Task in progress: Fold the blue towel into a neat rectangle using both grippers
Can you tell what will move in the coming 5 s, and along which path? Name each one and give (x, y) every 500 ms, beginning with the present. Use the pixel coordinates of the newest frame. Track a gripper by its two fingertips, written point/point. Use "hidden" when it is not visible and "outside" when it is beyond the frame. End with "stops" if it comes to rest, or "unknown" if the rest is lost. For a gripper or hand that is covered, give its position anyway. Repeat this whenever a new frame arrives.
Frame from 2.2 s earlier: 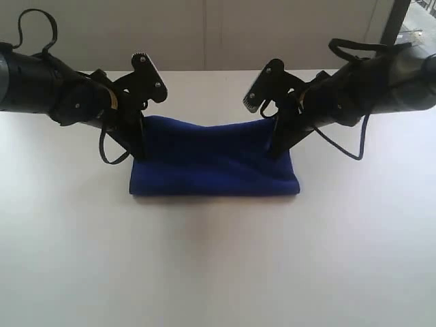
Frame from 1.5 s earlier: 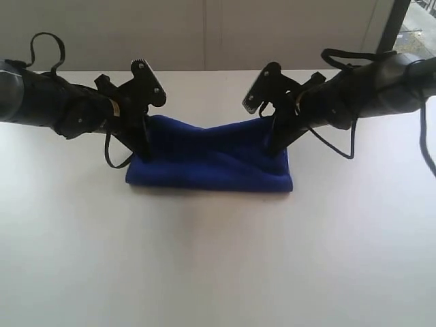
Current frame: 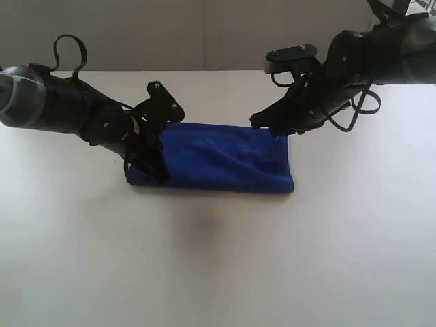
robot's left gripper: (161, 155)/(162, 157) (157, 167)/(158, 169) (155, 169)/(157, 170) (155, 169)/(157, 170) (155, 169)/(156, 171) (153, 162)/(155, 163) (148, 164)/(150, 165) (140, 177)/(142, 179) (137, 181)/(138, 183) (136, 175)/(138, 177) (44, 136)/(47, 136)
robot's right gripper: (270, 133)/(287, 130) (272, 149)/(278, 148) (283, 150)/(283, 150) (276, 145)/(295, 141) (274, 151)/(274, 151) (284, 131)/(284, 131) (265, 151)/(266, 151) (268, 175)/(268, 175) (269, 175)/(269, 175) (268, 162)/(268, 161) (311, 133)/(311, 133)

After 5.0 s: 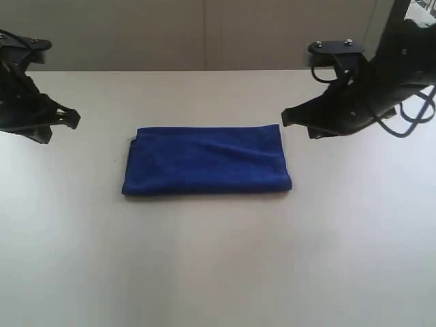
robot's left gripper: (44, 136)/(47, 136) (29, 163)/(32, 163) outside/(1, 172) outside outside outside stops
robot's right gripper: (311, 133)/(311, 133) (354, 127)/(354, 127) (388, 125)/(388, 125) outside outside outside outside outside outside outside outside

